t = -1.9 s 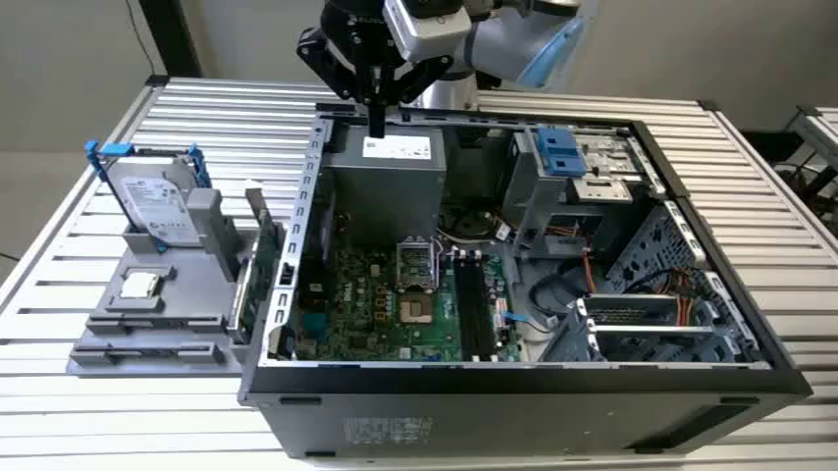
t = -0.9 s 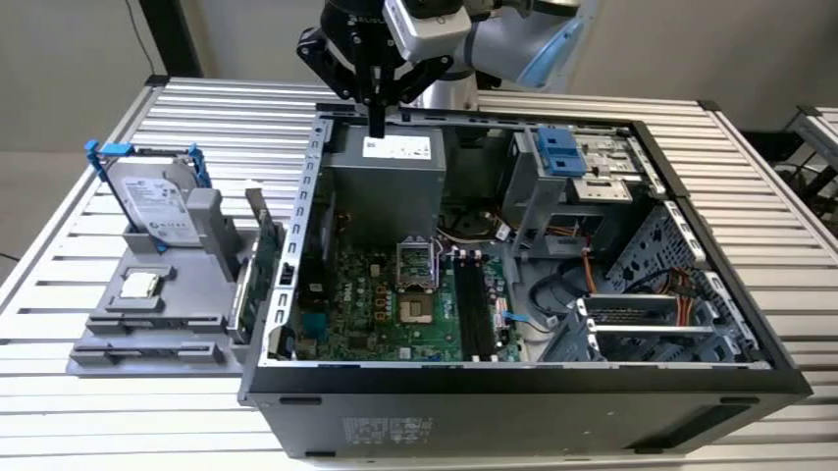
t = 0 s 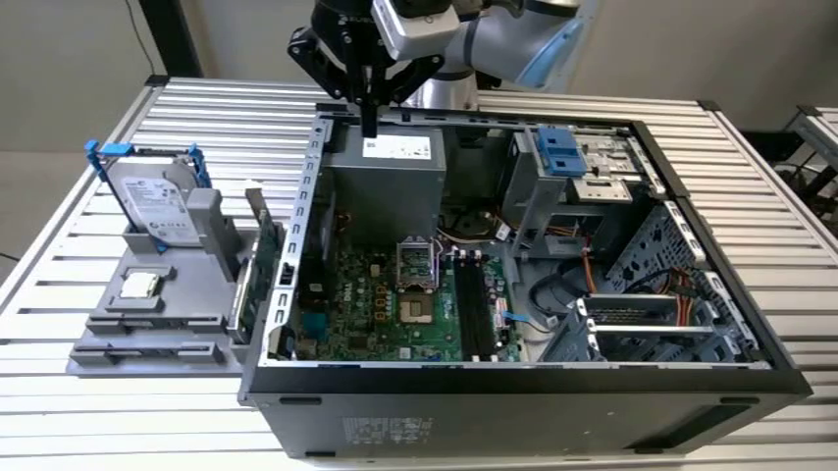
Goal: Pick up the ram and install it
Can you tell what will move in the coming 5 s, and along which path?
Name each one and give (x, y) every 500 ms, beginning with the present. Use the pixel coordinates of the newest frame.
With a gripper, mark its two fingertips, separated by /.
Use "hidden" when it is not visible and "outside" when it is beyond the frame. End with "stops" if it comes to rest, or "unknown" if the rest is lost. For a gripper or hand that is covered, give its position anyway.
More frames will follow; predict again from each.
gripper: (371, 132)/(371, 132) (367, 132)/(367, 132) (365, 132)/(365, 132) (361, 132)/(361, 132) (358, 132)/(358, 132) (349, 131)/(349, 131) (343, 131)/(343, 131) (336, 131)/(336, 131) (326, 131)/(326, 131) (315, 130)/(315, 130) (305, 130)/(305, 130)

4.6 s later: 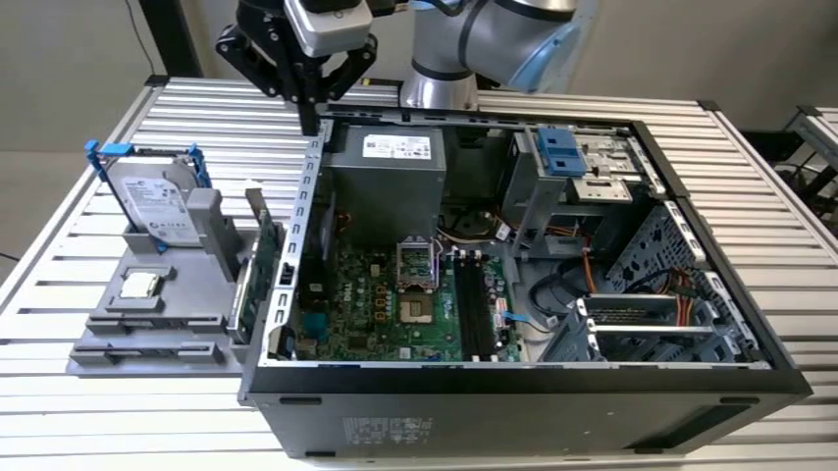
gripper: (313, 130)/(313, 130) (303, 130)/(303, 130) (293, 130)/(293, 130) (282, 129)/(282, 129) (272, 129)/(272, 129) (263, 129)/(263, 129) (253, 128)/(253, 128) (242, 128)/(242, 128) (232, 128)/(232, 128) (222, 128)/(222, 128) (212, 127)/(212, 127)

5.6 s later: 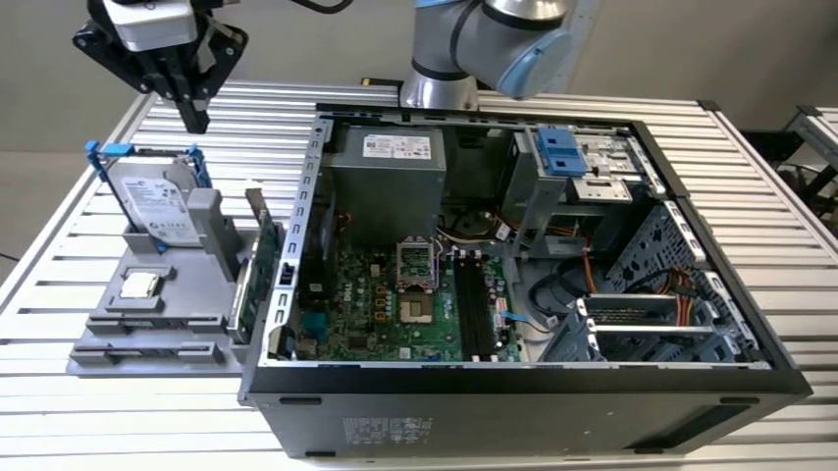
gripper: (200, 127)/(200, 127) (191, 127)/(191, 127) (181, 126)/(181, 126) (172, 126)/(172, 126) (162, 126)/(162, 126) (151, 125)/(151, 125) (142, 125)/(142, 125) (133, 125)/(133, 125) (124, 125)/(124, 125) (116, 124)/(116, 124) (107, 124)/(107, 124)

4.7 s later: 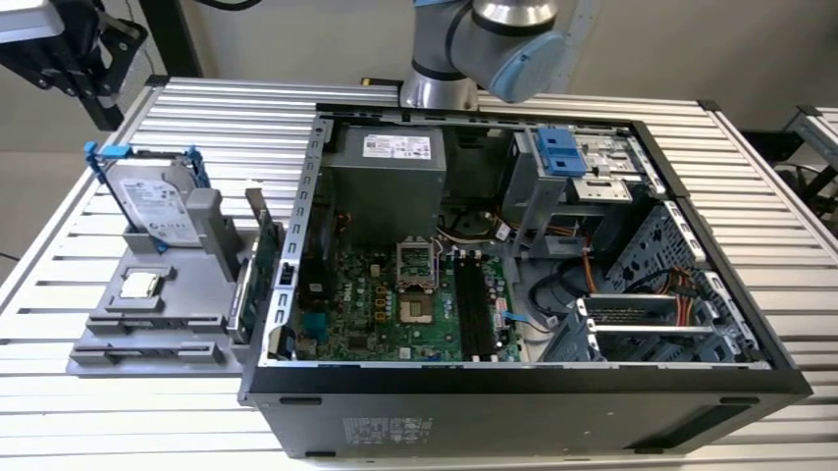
gripper: (112, 124)/(112, 124) (103, 124)/(103, 124) (99, 124)/(99, 124) (98, 126)/(98, 126) (93, 134)/(93, 134) (87, 142)/(87, 142) (81, 149)/(81, 149) (76, 155)/(76, 155) (70, 164)/(70, 164) (65, 173)/(65, 173) (60, 184)/(60, 184)

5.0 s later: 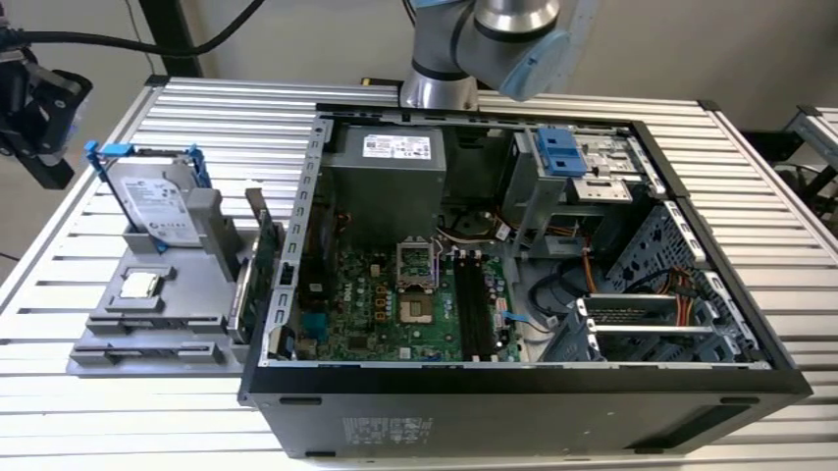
gripper: (60, 184)/(60, 184) (56, 195)/(56, 195) (52, 205)/(52, 205) stops

